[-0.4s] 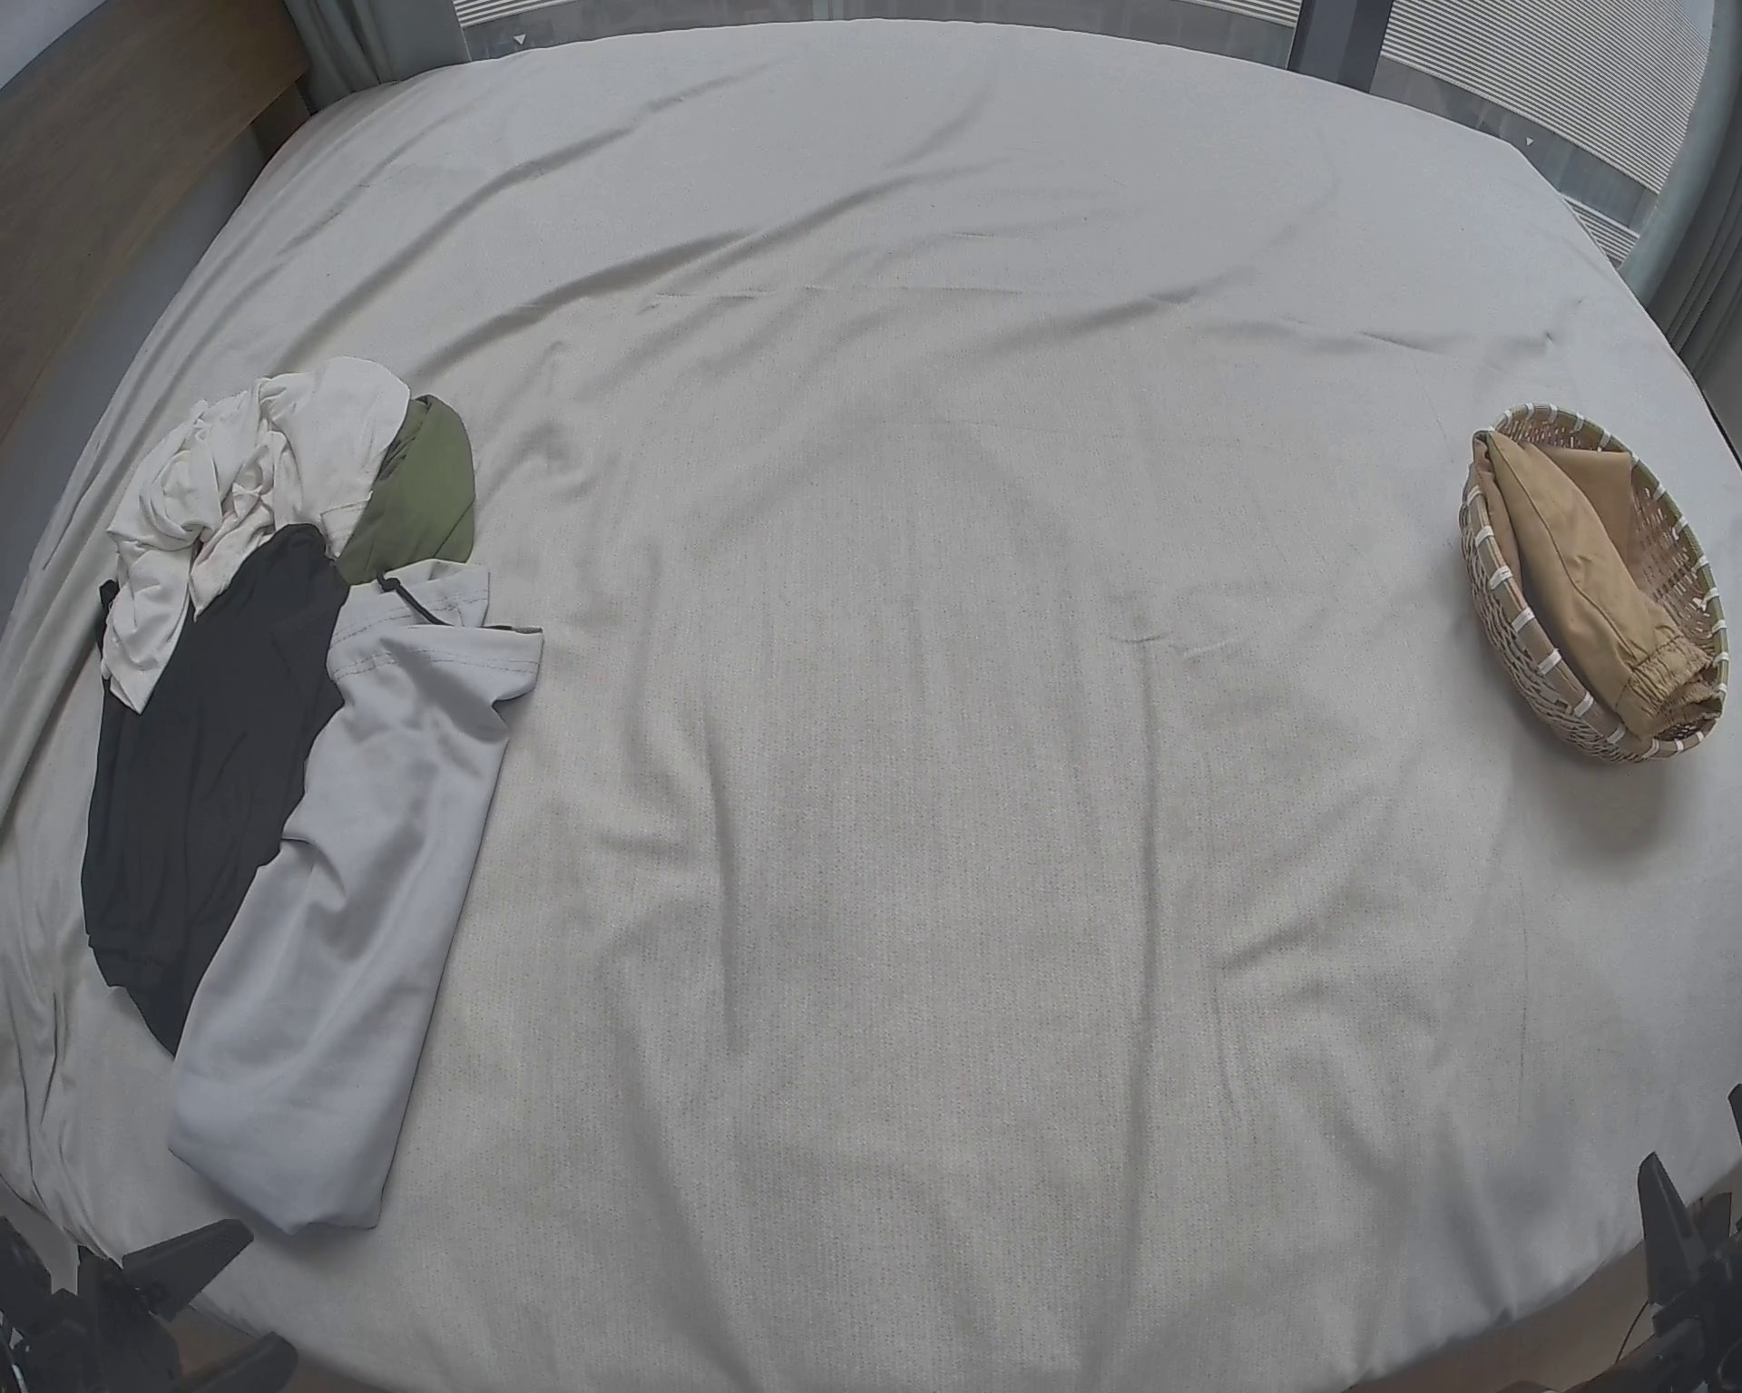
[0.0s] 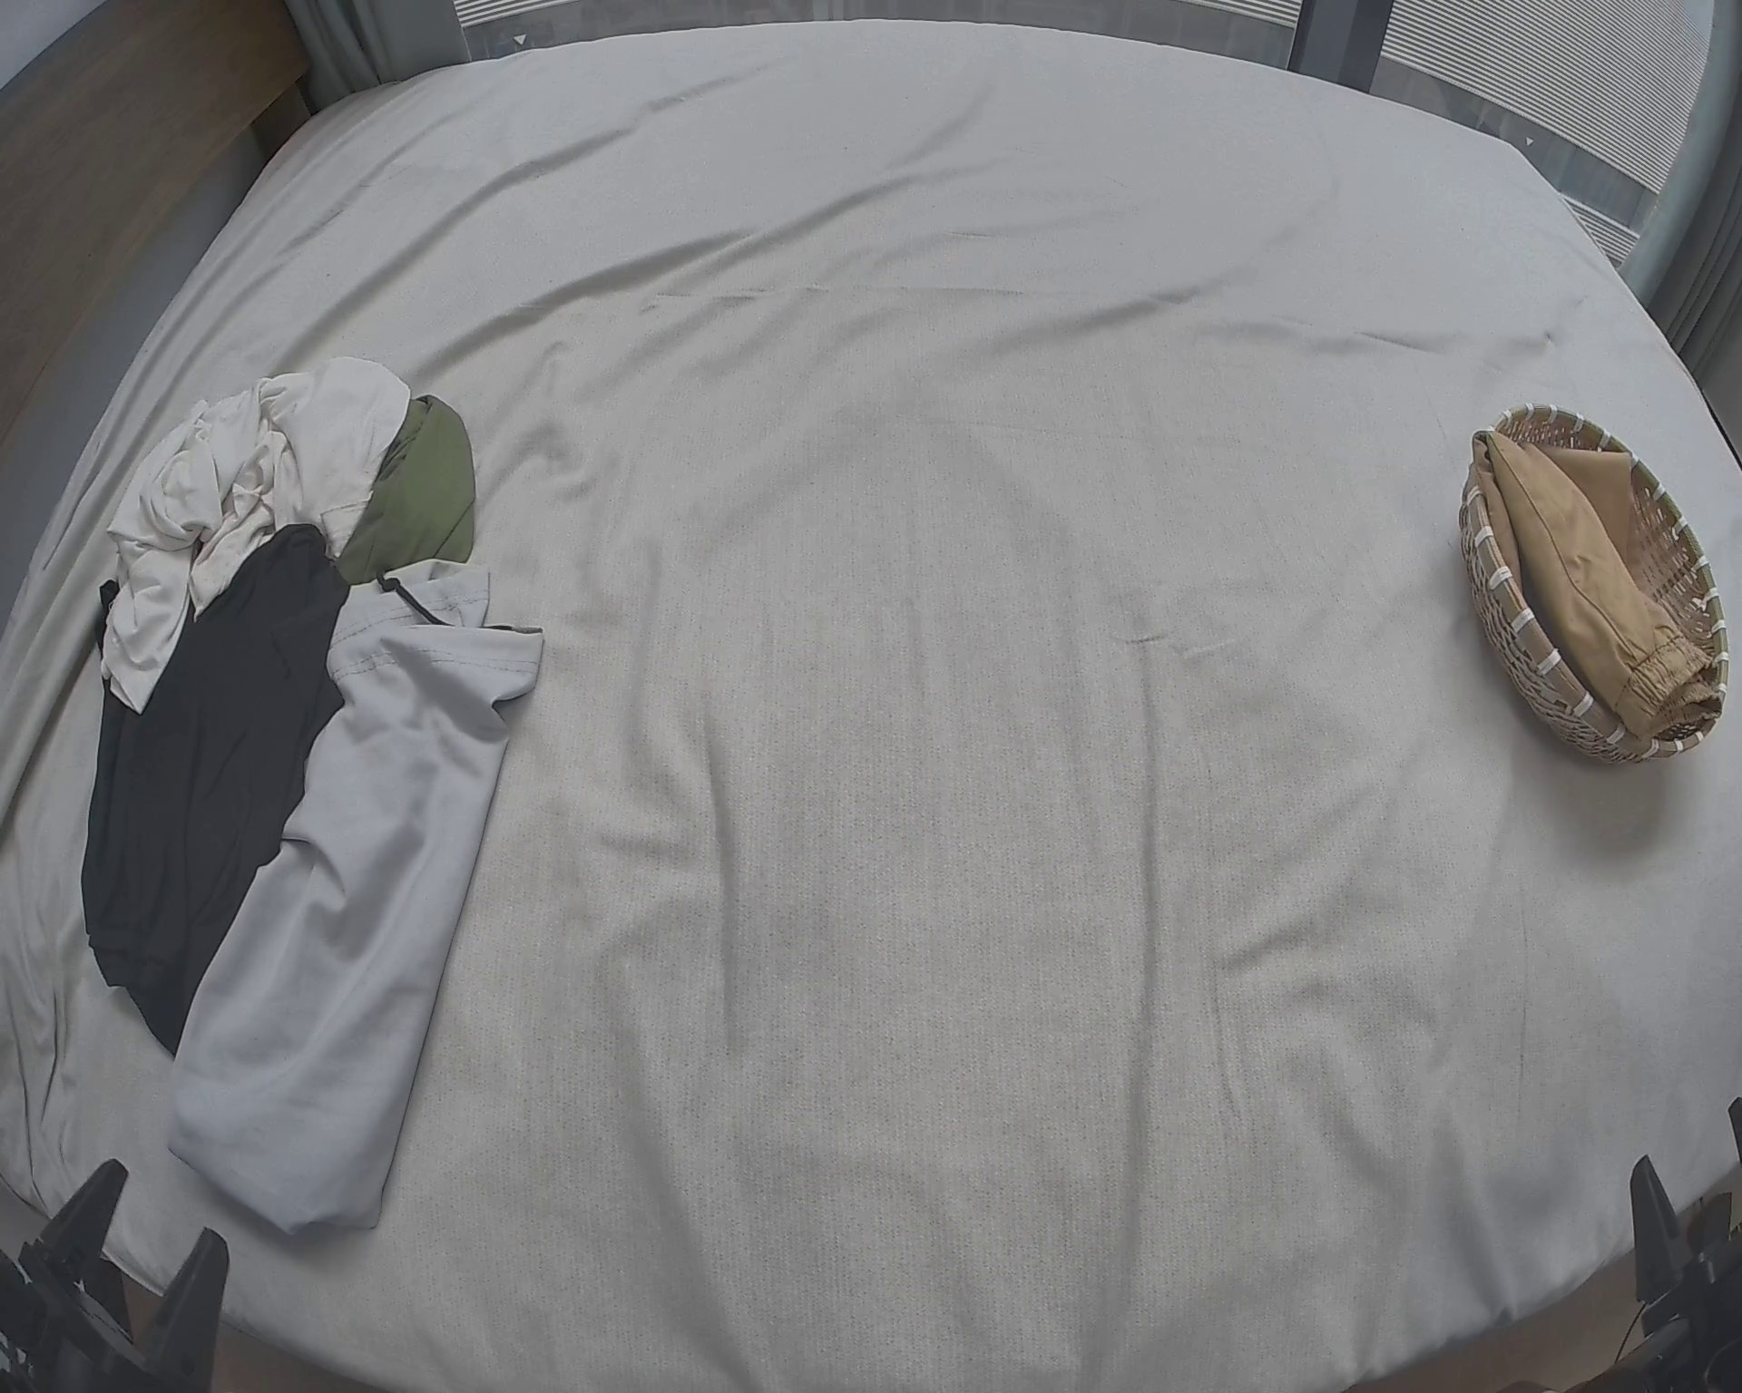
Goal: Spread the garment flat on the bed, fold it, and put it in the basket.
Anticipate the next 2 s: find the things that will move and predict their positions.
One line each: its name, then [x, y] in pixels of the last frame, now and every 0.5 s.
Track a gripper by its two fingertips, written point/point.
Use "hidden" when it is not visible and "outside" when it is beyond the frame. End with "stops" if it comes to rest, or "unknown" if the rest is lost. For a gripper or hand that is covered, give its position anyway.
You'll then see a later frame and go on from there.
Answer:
robot's left gripper: [111, 1160]/[207, 1228] [63, 1144]/[194, 1229] [78, 1161]/[205, 1240] stops

